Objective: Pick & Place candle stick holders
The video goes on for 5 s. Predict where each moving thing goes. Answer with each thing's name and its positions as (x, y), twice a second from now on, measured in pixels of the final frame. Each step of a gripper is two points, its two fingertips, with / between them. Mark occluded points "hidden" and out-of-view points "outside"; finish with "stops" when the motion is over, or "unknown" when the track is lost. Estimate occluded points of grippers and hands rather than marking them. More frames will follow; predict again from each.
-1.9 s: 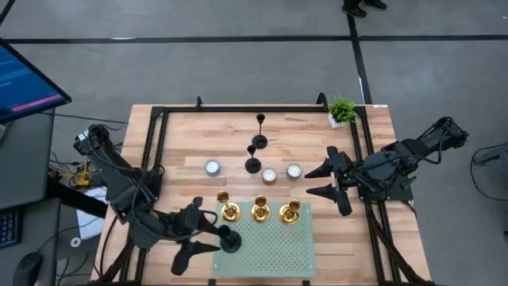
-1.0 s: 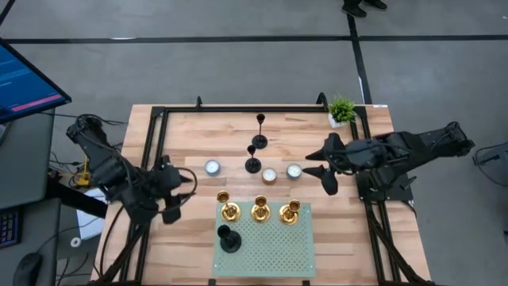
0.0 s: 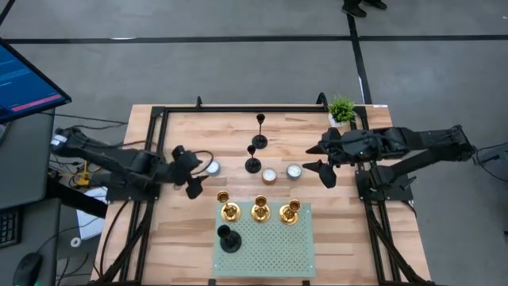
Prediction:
white candle in silver tin: (212, 168) (212, 168) (212, 168) (212, 168) (212, 168) (213, 169) (213, 167) (205, 186) (196, 209) (187, 233) (180, 271)
left gripper: (202, 161)/(209, 176) (207, 161)/(213, 174) (212, 160)/(217, 173) (213, 160)/(218, 173) (213, 160)/(219, 174) (214, 162)/(218, 176) (214, 160)/(219, 174) (208, 178)/(211, 195) (199, 202)/(200, 220) (191, 225)/(189, 246) (185, 262)/(177, 279)

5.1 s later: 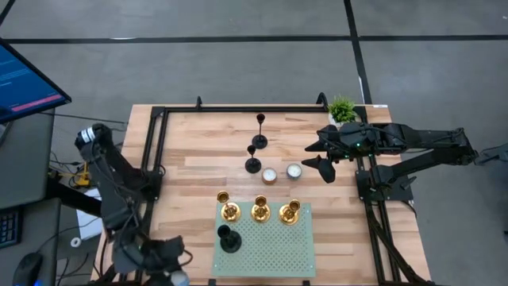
white candle in silver tin: (179, 279) (200, 274) (216, 268) (219, 266) stops
left gripper: (184, 270)/(175, 284) (207, 265)/(202, 284) (221, 257)/(224, 279) (223, 255)/(226, 278) (224, 253)/(227, 276) (224, 251)/(228, 273) (225, 250)/(230, 271) (225, 248)/(230, 271) (215, 244)/(217, 266) (205, 245)/(204, 260) (205, 255)/(205, 260)

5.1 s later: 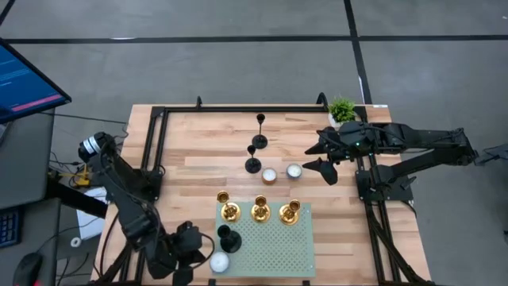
left gripper: (206, 257)/(206, 260) (211, 259)/(211, 261) (215, 257)/(215, 260) (215, 258)/(215, 261) (217, 257)/(217, 260) (205, 240)/(205, 242) (193, 222)/(193, 225) (199, 204)/(199, 207) (201, 191)/(201, 193) stops
right gripper: (304, 153)/(302, 165) (304, 153)/(302, 165) (304, 153)/(302, 165) (304, 153)/(302, 165) (305, 153)/(302, 166) (298, 137)/(296, 150) (292, 122)/(291, 134) (302, 108)/(300, 123) (295, 107)/(293, 118) (293, 96)/(295, 109) (272, 104)/(275, 116)

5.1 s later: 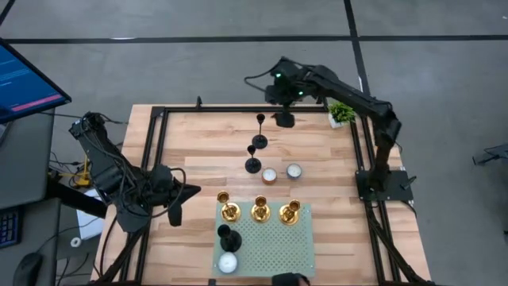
tall black candlestick holder: (260, 133) (260, 133) (260, 133) (260, 133) (260, 133) (260, 133) (264, 126) (276, 114) (298, 119) (313, 151) (312, 187)
right gripper: (268, 106)/(271, 117) (256, 114)/(262, 123) (255, 115)/(262, 125) (255, 116)/(262, 126) (257, 117)/(262, 124) (260, 120)/(261, 122) (263, 115)/(264, 117) (277, 103)/(279, 105) (304, 96)/(305, 101) (325, 109)/(326, 117) (331, 140)/(334, 150)

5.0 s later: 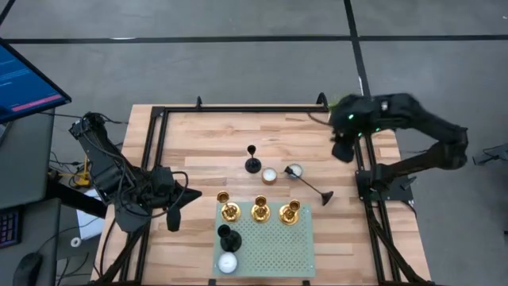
tall black candlestick holder: (312, 187) (311, 189) (311, 188) (314, 181) (321, 164) (331, 150) (321, 187) (302, 237) (285, 252) (268, 250) (261, 246)
right gripper: (331, 140)/(334, 150) (313, 161)/(309, 173) (307, 174)/(304, 181) (309, 174)/(306, 177) (317, 157)/(315, 159) (326, 143)/(326, 146) (318, 183)/(318, 186) (301, 235)/(301, 237) (282, 250)/(282, 253) (266, 248)/(266, 250) (259, 244)/(259, 247)

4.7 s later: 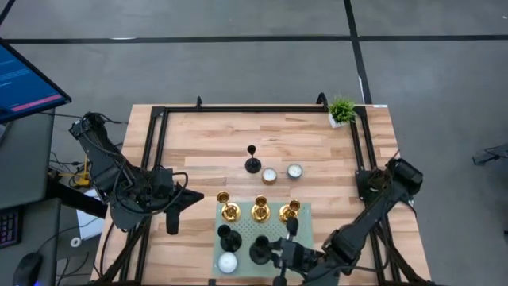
tall black candlestick holder: (261, 249) (261, 245) (260, 243) stops
right gripper: (260, 247)/(260, 249) (259, 242)/(258, 245) (258, 240)/(257, 243) (257, 238)/(256, 241) (254, 235)/(253, 238) (250, 233)/(249, 237) (249, 228)/(247, 239) (255, 225)/(253, 244) (259, 229)/(257, 251) (263, 236)/(261, 257) (267, 242)/(264, 264)

